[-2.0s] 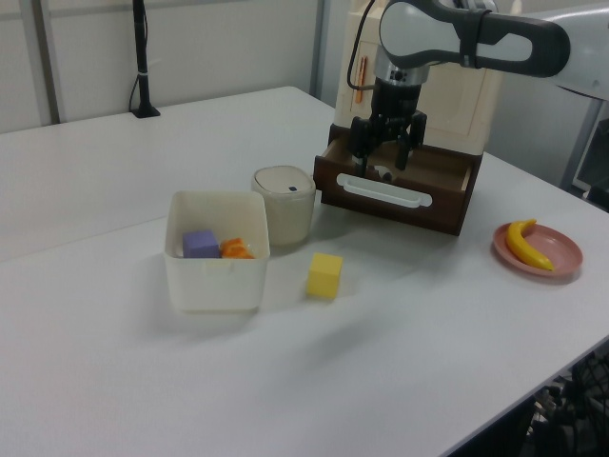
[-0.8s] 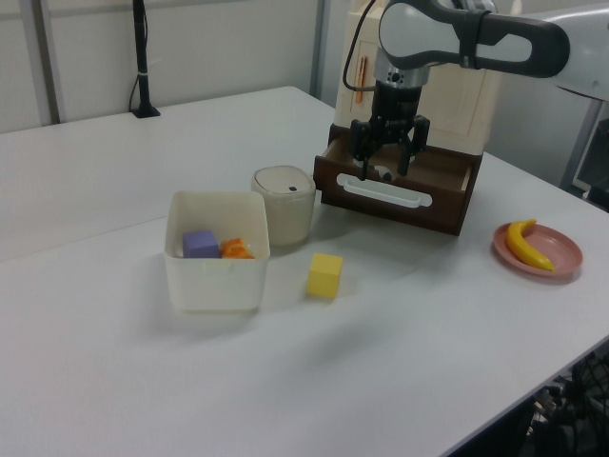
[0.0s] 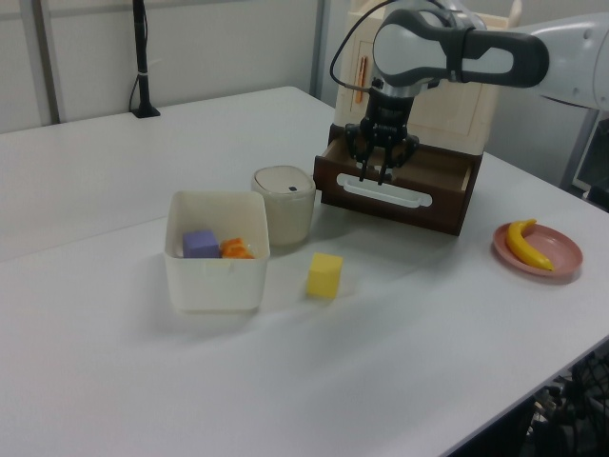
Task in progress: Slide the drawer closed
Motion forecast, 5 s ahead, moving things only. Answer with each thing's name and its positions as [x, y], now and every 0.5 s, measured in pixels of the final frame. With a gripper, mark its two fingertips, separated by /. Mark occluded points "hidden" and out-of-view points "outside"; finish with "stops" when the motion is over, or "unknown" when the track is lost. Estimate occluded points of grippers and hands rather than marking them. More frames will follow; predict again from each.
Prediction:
brown drawer with white handle: [394, 179] [394, 179] [396, 178] [400, 172] [405, 167] [414, 161] [414, 162] [407, 163] [403, 163] stops
dark brown drawer cabinet: [401, 178] [401, 178] [401, 178] [401, 178] [406, 175] [415, 169] [416, 169] [412, 169] stops
cream cabinet with copper handle: [426, 70] [426, 70] [426, 70] [428, 70] [431, 68] [441, 64] [442, 64] [438, 63] stops
gripper: [379, 183]/[362, 180] [377, 191]/[371, 189] [384, 192]/[378, 190] [389, 189]/[383, 187] [393, 183]/[387, 181] [403, 175]/[397, 172] [402, 176]/[395, 174] [393, 178]/[385, 177] [390, 179]/[381, 177] stops

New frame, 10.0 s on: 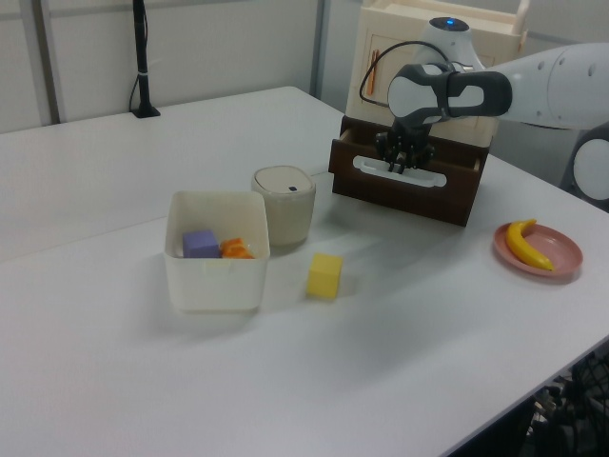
brown drawer with white handle: [408, 163] [409, 164] [410, 165] [411, 168] [412, 168] [417, 167] [423, 167] stops
gripper: [398, 177]/[390, 175] [400, 178]/[391, 176] [400, 179]/[391, 177] [402, 183]/[393, 181] [403, 183]/[394, 181] [418, 179]/[408, 178] [439, 169]/[428, 168] [437, 179]/[426, 178] [439, 176]/[429, 175] [449, 173]/[422, 173] [433, 173]/[395, 176]

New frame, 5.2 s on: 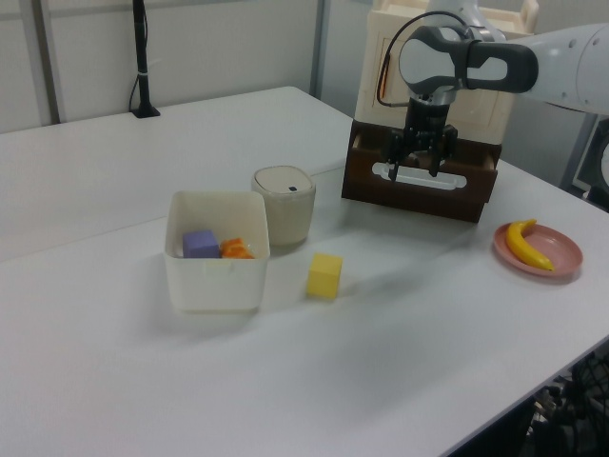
brown drawer with white handle: [423, 167] [423, 167] [423, 167] [423, 167] [423, 167] [423, 167] [424, 159] [425, 150] stops
gripper: [432, 175]/[394, 179] [422, 191]/[387, 195] [415, 193]/[378, 194] [414, 192]/[378, 193] [394, 192]/[386, 191] [388, 188]/[383, 187] [392, 179]/[387, 178] [406, 164]/[401, 162] [410, 163]/[399, 159] [418, 151]/[380, 153] [414, 161]/[379, 167]

